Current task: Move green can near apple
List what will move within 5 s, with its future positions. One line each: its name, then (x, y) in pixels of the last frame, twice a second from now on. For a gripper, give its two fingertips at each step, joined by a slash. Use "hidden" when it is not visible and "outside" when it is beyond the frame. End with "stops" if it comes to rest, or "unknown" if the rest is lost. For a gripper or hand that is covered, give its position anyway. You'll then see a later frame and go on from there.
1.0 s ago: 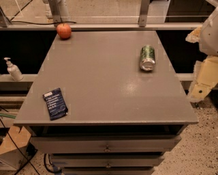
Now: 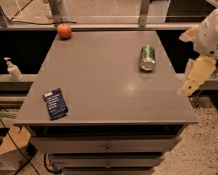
green can: (147, 58) (147, 58) (147, 58) (147, 58) (147, 58) (147, 58) (147, 58) (146, 57) (144, 55) (141, 52) (138, 46)
robot gripper: (180, 94)/(180, 38) (174, 90)/(179, 39) (169, 87)/(177, 41) (157, 81)/(172, 43) (150, 76)/(171, 44) (145, 74)/(168, 48) (140, 71)/(165, 51) (138, 68)/(159, 53) (137, 64)/(153, 55) (136, 61)/(149, 51) (136, 55)/(147, 45)

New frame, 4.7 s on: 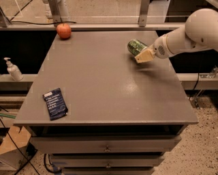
green can: (140, 50) (138, 44) (132, 41) (122, 39) (109, 39) (98, 40) (89, 40) (83, 38) (80, 38) (78, 39) (80, 40)
robot gripper: (136, 59)/(148, 49) (136, 53)/(147, 43) (131, 51)/(141, 40) (122, 49)/(131, 39) (109, 48)/(118, 38) (98, 49)/(106, 39) (89, 49)/(97, 39) (83, 47)/(91, 37) (79, 47)/(87, 37) (75, 48)/(87, 37) (71, 51)/(91, 35)

